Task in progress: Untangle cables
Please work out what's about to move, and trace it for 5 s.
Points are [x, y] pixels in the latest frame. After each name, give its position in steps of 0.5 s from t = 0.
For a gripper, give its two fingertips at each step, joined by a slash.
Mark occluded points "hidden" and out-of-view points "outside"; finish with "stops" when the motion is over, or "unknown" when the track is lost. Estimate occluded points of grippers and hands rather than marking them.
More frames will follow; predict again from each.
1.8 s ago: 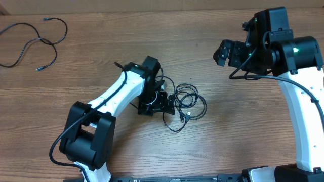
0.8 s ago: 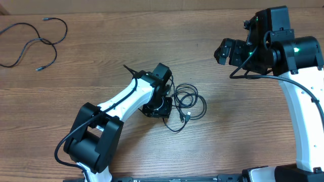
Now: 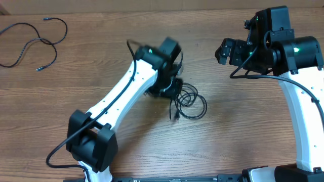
black USB cable: [180, 95] [191, 72] [200, 70] [209, 68] [219, 66] [194, 52] [187, 42] [196, 36] [202, 36] [207, 34] [196, 44]
robot's left gripper: [174, 98]/[174, 98] [184, 68]/[184, 69] [183, 46]/[183, 46] [203, 48]/[203, 48] [226, 66]/[226, 66] [196, 36]/[196, 36] [193, 9]/[193, 9] outside outside outside [155, 27]/[155, 27]
robot's right gripper: [218, 55]/[245, 62] [219, 55]/[246, 62] [216, 56]/[242, 63] [205, 53]/[228, 60] [205, 49]/[228, 56] [203, 52]/[225, 60] [199, 50]/[218, 55] [199, 48]/[213, 50] [201, 47]/[211, 48] [220, 50]/[220, 50] [228, 55]/[228, 55]

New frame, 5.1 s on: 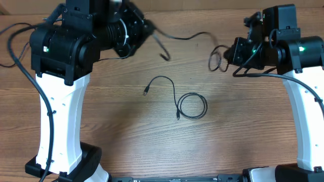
black USB cable: [195, 45] [178, 83] [180, 77] [182, 60] [186, 59] [189, 60] [190, 59] [190, 59] [193, 58] [196, 59] [199, 60]
robot's left gripper: [147, 28]/[147, 28] [111, 47]/[136, 25] [118, 53]/[150, 43] [154, 56]/[182, 71] [165, 53]/[188, 69] [180, 52]/[199, 71] [186, 51]/[200, 67] [191, 63]/[191, 63] [182, 51]/[196, 67] [185, 44]/[200, 66] [194, 53]/[202, 65]
robot's right gripper: [222, 56]/[222, 56] [199, 57]/[199, 57] [195, 38]/[195, 38] [197, 16]/[197, 16] [197, 13]/[197, 13] [199, 6]/[199, 6] [201, 3]/[201, 3] [201, 2]/[201, 2] outside stops

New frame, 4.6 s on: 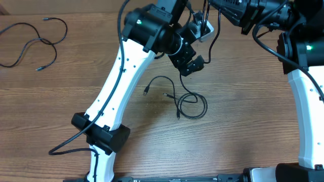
black USB cable: [196, 60] [199, 60] [202, 60] [201, 56] [169, 65] [161, 70] [181, 66] [184, 59] [187, 57] stops
robot's left gripper: [188, 46]/[203, 68] [194, 53]/[202, 65] [198, 59]/[198, 59] [188, 51]/[188, 51] [165, 40]/[165, 40] [157, 26]/[157, 26] [180, 36]/[180, 36] [181, 31]/[182, 31] [182, 29]/[182, 29] [183, 26]/[183, 26] [189, 30]/[189, 30]
robot's right gripper: outside outside [208, 6]/[208, 6] [236, 2]/[236, 9] [248, 24]/[259, 45] [234, 33]/[251, 52] [221, 42]/[241, 57] [220, 52]/[242, 65] [219, 58]/[241, 70] [215, 62]/[238, 71] [215, 62]/[241, 69]

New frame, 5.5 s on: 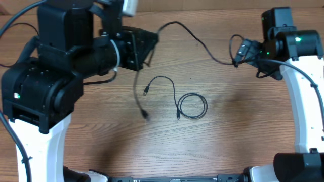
black USB cable: [178, 53] [166, 53] [156, 55] [153, 52] [155, 55] [173, 86] [176, 84] stops
robot's left gripper: [153, 37]/[154, 37] [116, 39]/[116, 39] [93, 41]/[94, 41] [83, 40]/[83, 40] [80, 43]/[81, 43] [81, 43]/[81, 43] [107, 44]/[126, 43] [159, 54]/[183, 60] [169, 63]/[185, 66] [171, 69]/[181, 71] [172, 71]/[180, 72]
robot's right gripper: [242, 57]/[269, 71] [259, 52]/[281, 71] [233, 47]/[253, 59] [244, 45]/[265, 62] [230, 26]/[244, 41] [230, 16]/[237, 35] [239, 31]/[254, 52] [241, 32]/[256, 53] [243, 35]/[259, 56] stops

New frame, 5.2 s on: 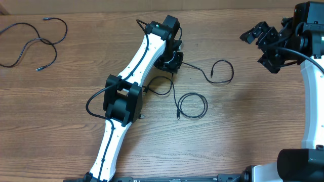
black USB cable: [176, 84] [176, 85] [179, 58] [170, 53] [99, 57] [79, 65] [57, 74] [42, 81] [36, 86] [21, 90] [20, 87]
robot's left gripper: [175, 71]/[177, 71] [176, 70]/[176, 70] [182, 39]/[182, 39] [159, 26]/[159, 27] [83, 30]/[83, 30] [46, 37]/[46, 37] [35, 49]/[35, 49] [23, 65]/[23, 64] [4, 81]/[4, 81] outside outside

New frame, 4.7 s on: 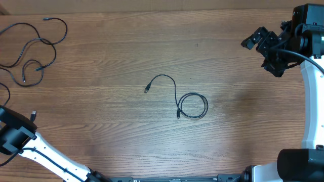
black USB cable: [20, 88] [19, 86] [19, 86] [19, 86] [19, 86] [18, 79] [17, 80] stops
robot's left gripper: outside outside outside outside [3, 86]/[3, 85] outside [1, 91]/[14, 71] outside/[4, 55] [59, 44]/[76, 27] [129, 64]/[153, 61] [141, 83]/[164, 79]
robot's right gripper: [244, 45]/[262, 64] [243, 46]/[262, 65] [243, 46]/[262, 65] [244, 45]/[262, 64] [243, 45]/[262, 64] [243, 46]/[262, 65] [243, 46]/[262, 65] [243, 46]/[262, 65] [223, 62]/[242, 78] [211, 95]/[223, 104] [202, 111]/[211, 118]

